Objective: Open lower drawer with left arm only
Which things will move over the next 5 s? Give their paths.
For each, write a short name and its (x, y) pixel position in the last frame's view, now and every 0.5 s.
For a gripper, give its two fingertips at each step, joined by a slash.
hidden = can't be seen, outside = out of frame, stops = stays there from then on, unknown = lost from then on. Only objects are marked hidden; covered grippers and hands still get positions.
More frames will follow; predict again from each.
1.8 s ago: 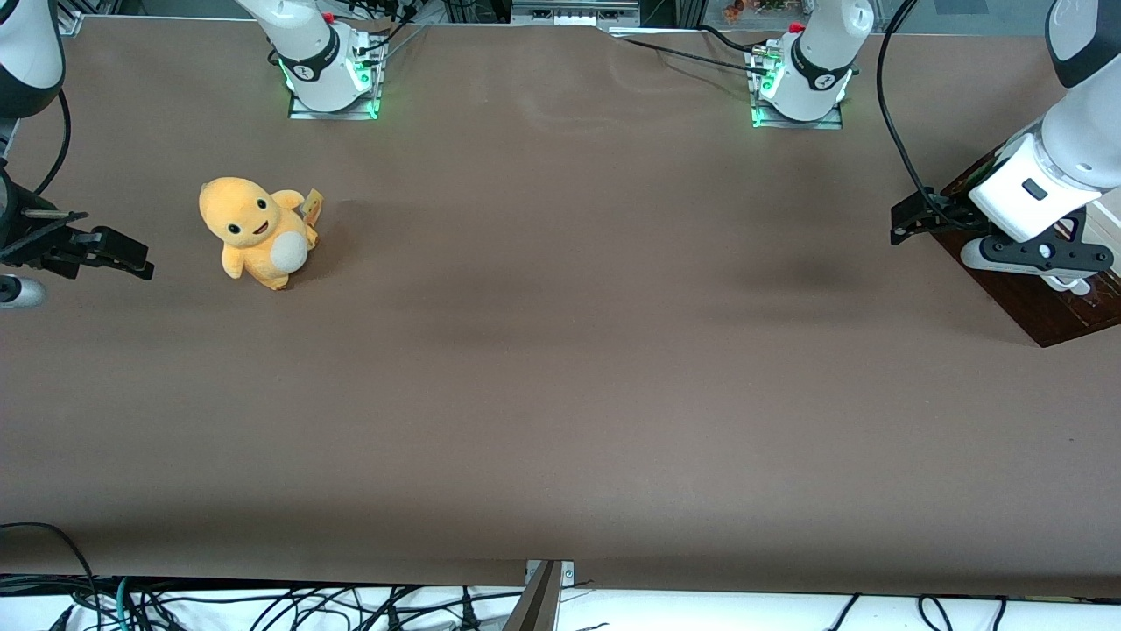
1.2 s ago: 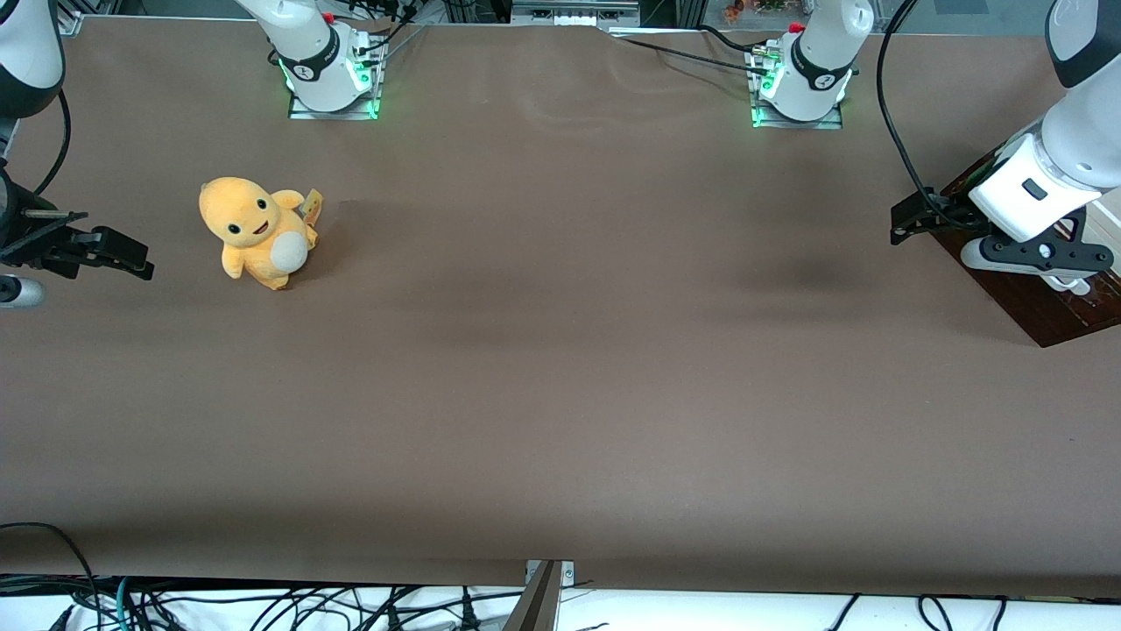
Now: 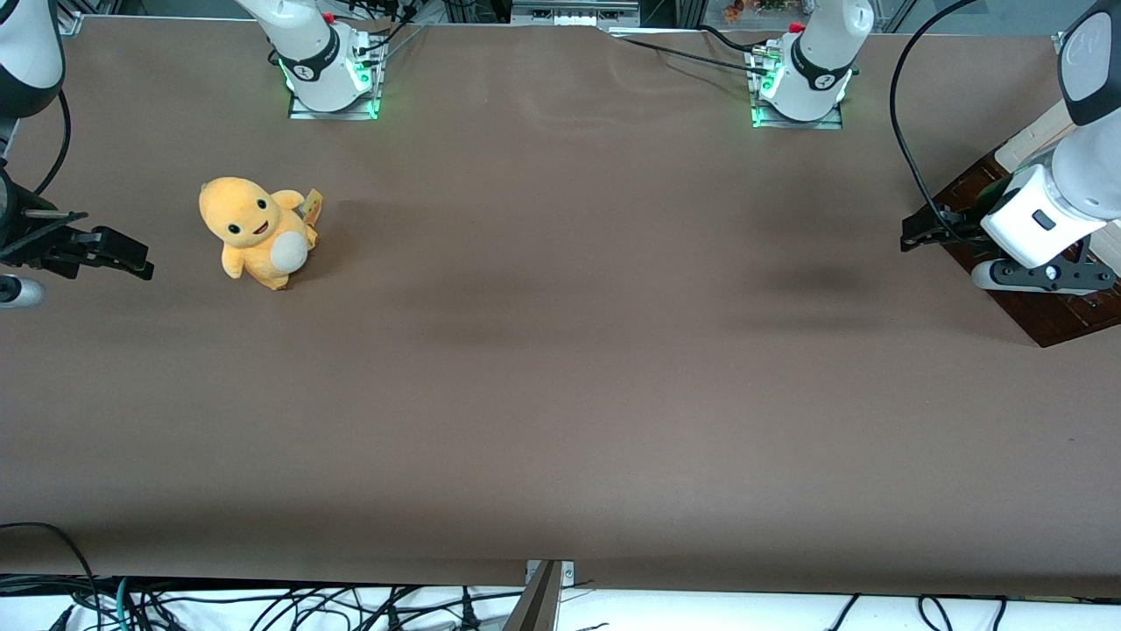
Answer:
gripper: (903, 245)/(968, 248) (942, 255)/(1016, 255) (957, 270)/(1029, 252) (927, 265)/(978, 231) (949, 266)/(993, 240) (980, 266)/(1020, 246) (1002, 258)/(1037, 242) (1010, 252)/(1034, 241) (1017, 248)/(1029, 243) (1020, 248)/(1028, 244) (1013, 252)/(1021, 248)

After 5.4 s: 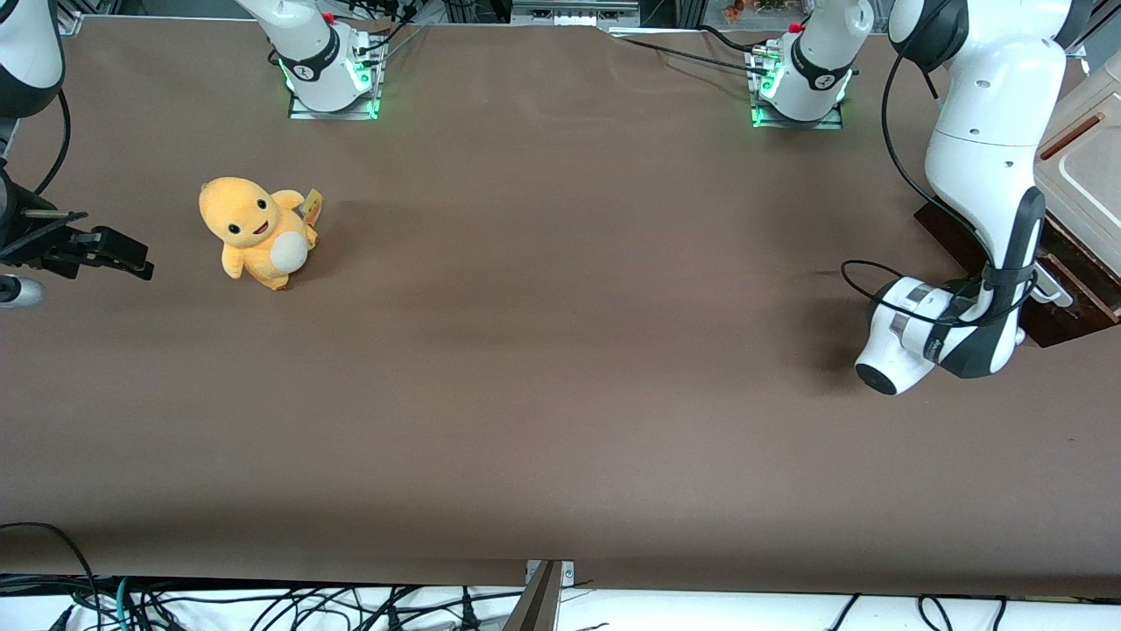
wooden lower drawer with white handle: (1074, 251) (1055, 256) (1040, 259) stops
gripper: (1003, 258)/(1012, 254) (990, 268)/(999, 264) (980, 275)/(988, 271) (969, 280)/(994, 268) (946, 295)/(997, 277) (902, 290)/(965, 267) (881, 263)/(950, 245) (884, 253)/(951, 249) (885, 246)/(950, 246) (885, 242)/(948, 242) (886, 232)/(949, 232)

